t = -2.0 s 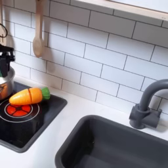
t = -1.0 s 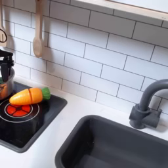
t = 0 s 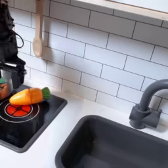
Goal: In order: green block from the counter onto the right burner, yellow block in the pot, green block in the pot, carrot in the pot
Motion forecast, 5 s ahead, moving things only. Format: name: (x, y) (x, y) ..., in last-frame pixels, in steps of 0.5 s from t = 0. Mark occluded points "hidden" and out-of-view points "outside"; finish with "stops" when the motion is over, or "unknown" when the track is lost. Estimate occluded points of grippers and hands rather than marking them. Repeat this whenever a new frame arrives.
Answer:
gripper: (7, 78) (14, 82) (17, 80) (17, 80) (18, 80) (18, 80) (24, 83) (26, 80) (26, 84) (26, 92) (26, 99)

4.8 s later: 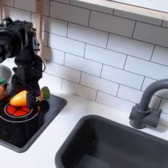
orange toy carrot: (30, 97) (31, 97) (35, 97) (36, 95) (29, 87) (22, 78) (15, 70) (7, 63) (2, 61) (1, 65) (0, 67)
gripper: (26, 96) (26, 99) (30, 99) (34, 96) (33, 94) (18, 80) (11, 72) outside outside outside outside

